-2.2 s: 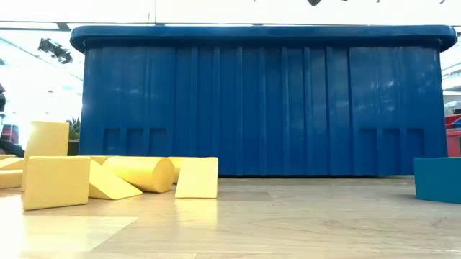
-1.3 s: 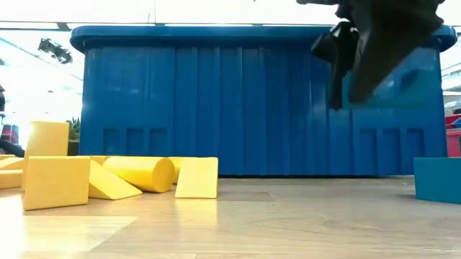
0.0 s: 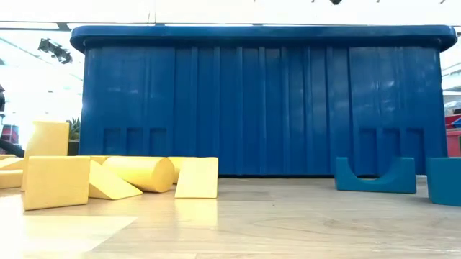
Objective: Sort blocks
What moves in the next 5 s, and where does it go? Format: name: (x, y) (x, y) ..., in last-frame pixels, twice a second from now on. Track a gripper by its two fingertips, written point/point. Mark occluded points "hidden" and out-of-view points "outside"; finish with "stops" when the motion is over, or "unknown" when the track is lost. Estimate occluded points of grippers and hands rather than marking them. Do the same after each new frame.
large blue plastic bin: (263, 101) (263, 101) (263, 101) (263, 101) (263, 101) (263, 101) (263, 101) (263, 101) (263, 101) (262, 100) (262, 83)
left gripper: outside outside outside outside outside outside (148, 7)/(176, 6) (143, 12)/(164, 12) (147, 39)/(159, 31) (151, 65)/(158, 57) (153, 44)/(158, 38)
right gripper: outside (298, 55)/(288, 50) (300, 79)/(286, 75) (303, 112)/(284, 108) (311, 102)/(293, 98) (333, 55)/(315, 49) (350, 22)/(336, 14) (362, 30)/(350, 15) (382, 40)/(363, 34) (384, 60)/(375, 54) (385, 39)/(378, 34)

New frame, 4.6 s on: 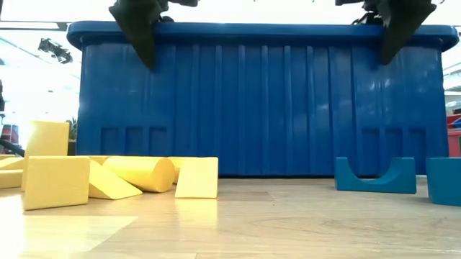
large blue plastic bin: (262, 99) (262, 78) (259, 66) (256, 62) (256, 61) (256, 65) (252, 78) (252, 91) (254, 99) stops
left gripper: (152, 69)/(158, 61) (153, 37)/(158, 32) outside outside outside outside (152, 34)/(157, 29) (151, 61)/(156, 55) (161, 46)/(167, 42) outside (207, 15)/(173, 9)
right gripper: (385, 64)/(377, 58) (385, 33)/(378, 28) outside outside outside outside (353, 20)/(349, 16) (360, 44)/(355, 39) (358, 36)/(350, 34) (328, 37)/(321, 31) (332, 68)/(315, 61)

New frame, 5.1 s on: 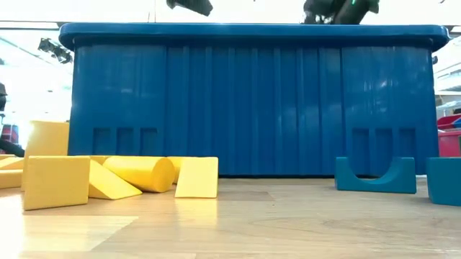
long blue rectangular block: hidden hidden hidden hidden hidden hidden (424, 65) (416, 163) (415, 171) stops
left gripper: (207, 15)/(173, 9) (212, 34)/(190, 30) (213, 38)/(193, 35) (212, 38)/(193, 35) (212, 38)/(193, 35) (212, 38)/(192, 35) (212, 40)/(192, 36) stops
right gripper: (335, 76)/(315, 69) (317, 124)/(296, 119) (308, 147)/(292, 142) (309, 130)/(297, 125) (324, 63)/(313, 58) outside (450, 71)/(425, 66) (427, 138)/(409, 137) outside outside (320, 53)/(303, 47)

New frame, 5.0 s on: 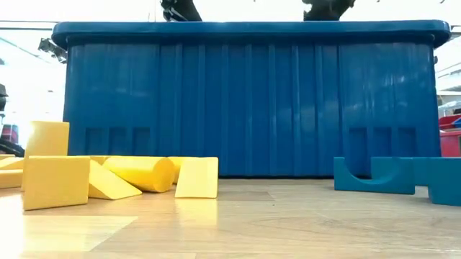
blue block: hidden hidden hidden hidden hidden hidden hidden hidden hidden (454, 60) (441, 137)
right gripper: (320, 53)/(303, 47) (310, 104)/(290, 100) (306, 142)/(286, 137) (306, 152)/(288, 147) (307, 153)/(293, 148) (312, 136)/(299, 131) (322, 91)/(309, 86) (351, 62)/(338, 59) (409, 56)/(393, 57) (457, 62)/(439, 65) (439, 131)/(421, 127)

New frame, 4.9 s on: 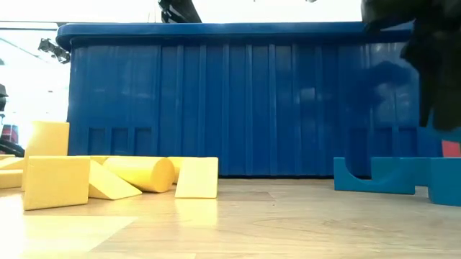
blue block: (445, 128) (425, 171) stops
left gripper: (208, 42)/(189, 39) (207, 42)/(188, 39) (205, 42)/(186, 39) (209, 42)/(189, 39) (215, 37)/(194, 33) (198, 24)/(174, 20) (206, 34)/(185, 30) stops
right gripper: (442, 130)/(423, 126) (431, 135)/(414, 131) (441, 47)/(434, 42) outside (305, 53)/(292, 47) (303, 78)/(283, 73) (303, 104)/(284, 99) (290, 133)/(272, 129) (294, 149)/(277, 145) (297, 149)/(284, 145) (305, 136)/(293, 132)

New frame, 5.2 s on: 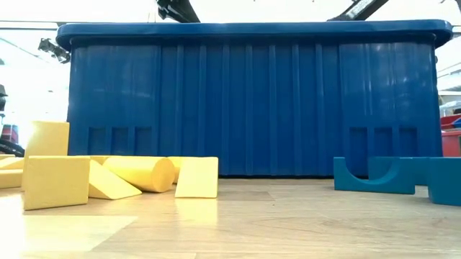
left gripper: (205, 35)/(184, 31) (205, 35)/(184, 31) (205, 35)/(184, 31) (204, 30)/(182, 27) (202, 25)/(180, 23) (202, 24)/(180, 22) (203, 27)/(182, 25) (205, 31)/(184, 28) (193, 43)/(176, 40) stops
right gripper: (310, 128)/(297, 124) (336, 71)/(323, 66) outside outside outside (436, 130)/(418, 125) (377, 106)/(358, 101) (318, 83)/(298, 78) (299, 97)/(279, 92) (297, 147)/(278, 142) (294, 155)/(276, 151)

